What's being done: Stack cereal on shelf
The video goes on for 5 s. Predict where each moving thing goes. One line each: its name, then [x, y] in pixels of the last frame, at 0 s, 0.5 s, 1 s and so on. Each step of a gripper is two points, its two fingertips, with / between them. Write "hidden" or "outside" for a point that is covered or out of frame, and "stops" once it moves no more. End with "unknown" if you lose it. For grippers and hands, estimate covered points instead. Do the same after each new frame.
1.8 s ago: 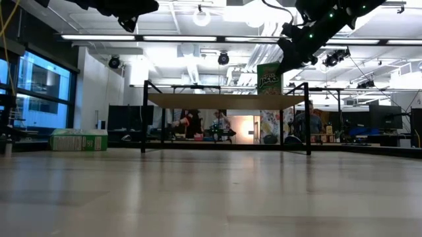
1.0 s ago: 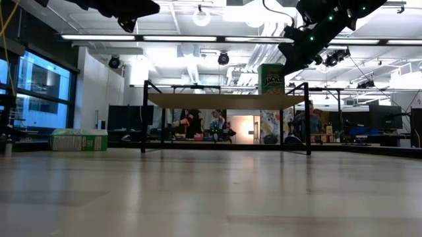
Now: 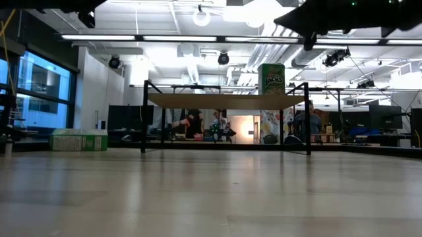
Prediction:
green Apple Jacks cereal box: [79, 140] [79, 140] [79, 140] [79, 140] [79, 141] [80, 142] [80, 144] [100, 145] [108, 146] [112, 146] [119, 146]
robot's left gripper: outside [121, 5]/[121, 5] [122, 45]/[127, 44] [91, 93]/[91, 93] [86, 118]/[86, 118] [83, 132]/[83, 132] [82, 138]/[82, 138] [107, 130]/[107, 130] [154, 114]/[154, 114] [100, 104]/[100, 104] [84, 139]/[84, 139]
robot's right gripper: [273, 21]/[273, 21] [259, 10]/[259, 10] [258, 12]/[258, 12] [258, 12]/[258, 12] [258, 13]/[258, 13] [258, 14]/[258, 14] stops

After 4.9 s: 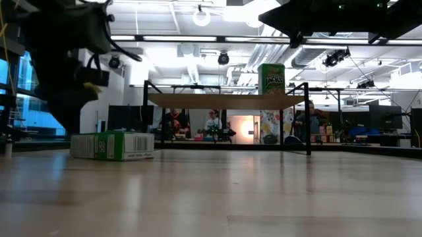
green Apple Jacks cereal box: [112, 146] [137, 147] [145, 147] [150, 147] [156, 148] [162, 148] [165, 148] [166, 148] [166, 148] [176, 140] [189, 129]
robot's left gripper: [78, 134]/[78, 134] [110, 134]/[110, 134] [138, 107]/[138, 107] [98, 145]/[98, 145] [115, 145]/[115, 145] [120, 142]/[120, 142] [133, 131]/[133, 131] [117, 137]/[117, 137] [122, 154]/[122, 154] [139, 141]/[139, 141] [161, 105]/[161, 105]
robot's right gripper: [258, 16]/[258, 16] [258, 16]/[258, 16] [258, 16]/[258, 16] [258, 17]/[258, 17] [247, 71]/[247, 71] [203, 118]/[203, 118] [199, 131]/[199, 131] [200, 133]/[200, 133] [200, 133]/[200, 133] [205, 140]/[205, 140] [211, 147]/[211, 147]

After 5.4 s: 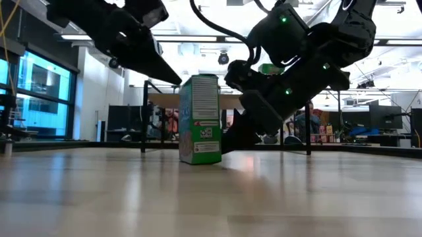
green Apple Jacks cereal box: [200, 119] [200, 119] [200, 119] [200, 119] [200, 119] [200, 119] [200, 119] [203, 119] [203, 119] [208, 105] [276, 24]
robot's left gripper: [179, 83]/[179, 83] [178, 74]/[178, 74] [146, 3]/[146, 3] [134, 3]/[134, 3] [131, 5]/[131, 5] [132, 4]/[132, 4] [131, 6]/[131, 6] stops
robot's right gripper: [215, 153]/[215, 153] [232, 141]/[232, 141] [222, 42]/[222, 43] [206, 17]/[218, 34] [189, 19]/[214, 39] [185, 60]/[211, 68] [179, 77]/[206, 81] [185, 91]/[213, 94] [185, 108]/[214, 109] [201, 93]/[211, 94] [272, 17]/[275, 19]

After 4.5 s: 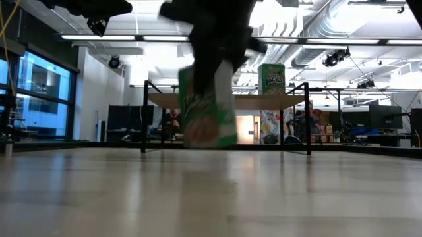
green Apple Jacks cereal box: [208, 105] [276, 24] [283, 49] [280, 60] [278, 70] [278, 76] [278, 77] stops
robot's left gripper: [131, 8]/[131, 8] [131, 8]/[131, 8] [131, 11]/[131, 11] [137, 18]/[137, 18] [137, 17]/[137, 17] [137, 17]/[137, 17] [137, 17]/[137, 17] [137, 17]/[137, 17] [137, 17]/[137, 17] [137, 17]/[137, 17] [128, 11]/[128, 11]
robot's right gripper: [201, 93]/[211, 94] [272, 17]/[275, 19] [281, 44]/[281, 43] [276, 63]/[275, 63] [277, 65]/[277, 66] [278, 70]/[277, 71] [279, 73]/[278, 74] [279, 74]/[279, 74] [276, 53]/[277, 53] [285, 36]/[284, 40] [293, 42]/[293, 43]

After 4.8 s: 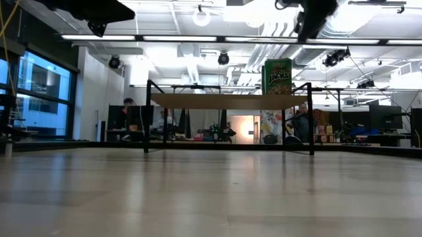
robot's left gripper: [134, 15]/[134, 15] [125, 11]/[125, 11] [127, 13]/[127, 13] [127, 16]/[127, 16] [130, 28]/[130, 28] [131, 41]/[131, 41] stops
robot's right gripper: [300, 38]/[299, 39] [264, 4]/[264, 4] outside outside outside outside outside outside outside outside outside

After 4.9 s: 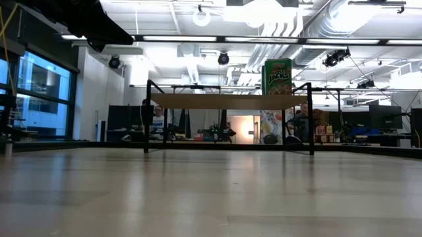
blue Rice Krispies cereal box: hidden hidden hidden hidden hidden [251, 10] [250, 46] [247, 67] [245, 73] [243, 74] [240, 76]
robot's left gripper: [132, 41]/[132, 41] [132, 42]/[132, 42] [132, 42]/[132, 42] [132, 41]/[132, 41] [132, 38]/[132, 38] [128, 14]/[128, 14] [128, 14]/[128, 14] [129, 17]/[129, 17] [132, 23]/[132, 23] stops
robot's right gripper: outside outside outside outside outside outside [240, 38]/[246, 39] [240, 50]/[248, 52] [238, 59]/[246, 61] stops

